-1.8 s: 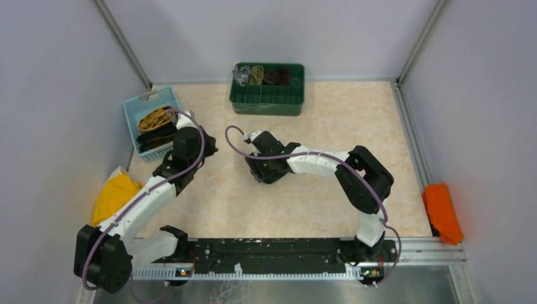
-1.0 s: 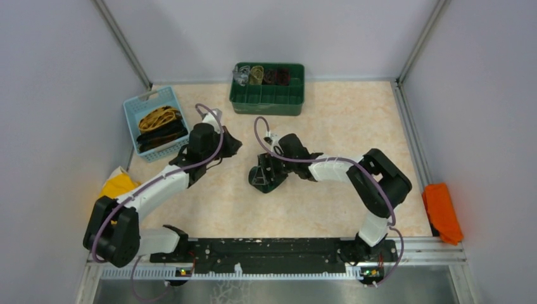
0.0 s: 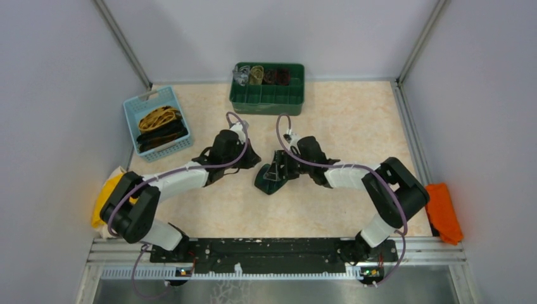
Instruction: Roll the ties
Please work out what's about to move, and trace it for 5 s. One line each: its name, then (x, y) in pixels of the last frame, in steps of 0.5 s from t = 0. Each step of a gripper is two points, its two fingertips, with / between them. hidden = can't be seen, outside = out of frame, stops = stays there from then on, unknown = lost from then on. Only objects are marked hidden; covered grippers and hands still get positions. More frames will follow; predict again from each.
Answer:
robot's left gripper: (260, 159)/(260, 159) (263, 163)/(263, 163) (265, 159)/(265, 159) (268, 162)/(268, 162) (277, 160)/(277, 160) (285, 159)/(285, 159) (268, 119)/(268, 119) (261, 171)/(261, 171) (271, 184)/(271, 184) (274, 185)/(274, 185) (270, 191)/(270, 191)
robot's right gripper: (264, 175)/(277, 174) (273, 173)/(286, 170) (279, 173)/(293, 170) (290, 185)/(294, 184) (279, 188)/(280, 188) (272, 186)/(272, 186) (288, 171)/(289, 171) (275, 132)/(276, 132) (272, 143)/(272, 143) (271, 153)/(271, 153) (277, 161)/(277, 161)

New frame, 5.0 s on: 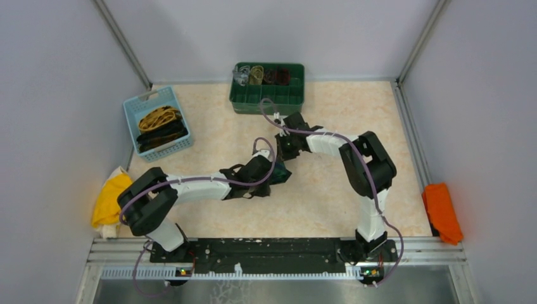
dark green rolled tie: (277, 173) (275, 176) (274, 176) (274, 176) (274, 176) (273, 178) (272, 178) (271, 178) (271, 179) (268, 182) (267, 182)
robot's left gripper: (270, 191)/(270, 191) (261, 175)/(261, 175) (254, 160)/(254, 160) (277, 166)/(277, 166) (275, 179)/(275, 179) (271, 186)/(271, 186) (269, 186)/(269, 186) (268, 186)/(268, 186) (267, 187)/(267, 187) (263, 193)/(263, 193) (252, 185)/(252, 185)
robot's right gripper: (277, 162)/(278, 161) (286, 179)/(287, 178) (298, 181)/(302, 181) (296, 165)/(305, 165) (283, 166)/(296, 165) (274, 161)/(287, 160) (267, 163)/(276, 163) (266, 170)/(273, 171) (267, 177)/(278, 174) (263, 183)/(272, 180) (264, 182)/(272, 180)

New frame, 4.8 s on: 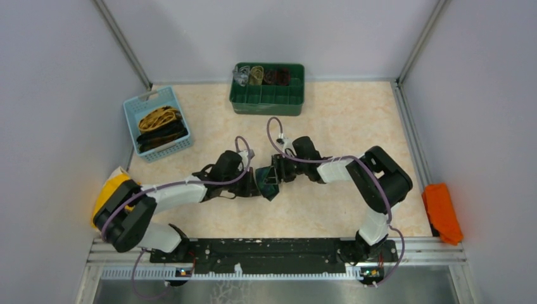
dark green rolled tie: (267, 182) (267, 182) (266, 183) (263, 184) (263, 176) (287, 132) (296, 118) (294, 104) (292, 101) (299, 94) (298, 98)
green compartment tray: (267, 88) (267, 88) (267, 88) (267, 88) (267, 88) (267, 88) (267, 89) (266, 96) (265, 107) stops
robot's left gripper: (260, 193)/(260, 193) (252, 187)/(252, 187) (260, 188)/(260, 188) (260, 191)/(260, 191) (251, 178)/(251, 178) (262, 107)/(262, 107) (263, 91)/(263, 91) (264, 110)/(264, 110) (266, 119)/(266, 119) stops
robot's right gripper: (263, 182)/(272, 180) (263, 182)/(272, 180) (261, 184)/(269, 182) (256, 187)/(260, 185) (255, 178)/(261, 176) (284, 128)/(291, 127) (292, 117)/(299, 117) (287, 96)/(294, 95) (288, 108)/(294, 107) (295, 96)/(302, 95) (295, 106)/(301, 104)

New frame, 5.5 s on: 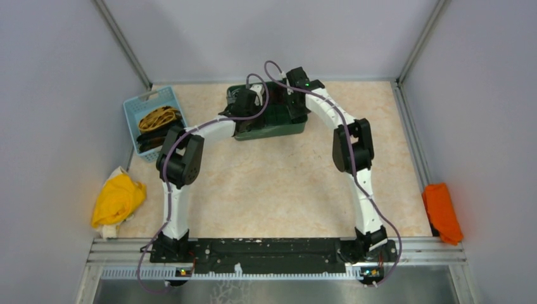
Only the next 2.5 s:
robot's left gripper: (265, 122)/(265, 122) (265, 122)/(265, 122) (264, 122)/(264, 122) (265, 122)/(265, 122) (261, 123)/(261, 123) (258, 109)/(258, 109)
robot's right gripper: (294, 119)/(300, 116) (297, 119)/(304, 118) (295, 121)/(305, 118) (286, 121)/(307, 116) (295, 101)/(319, 98) (304, 101)/(330, 101)

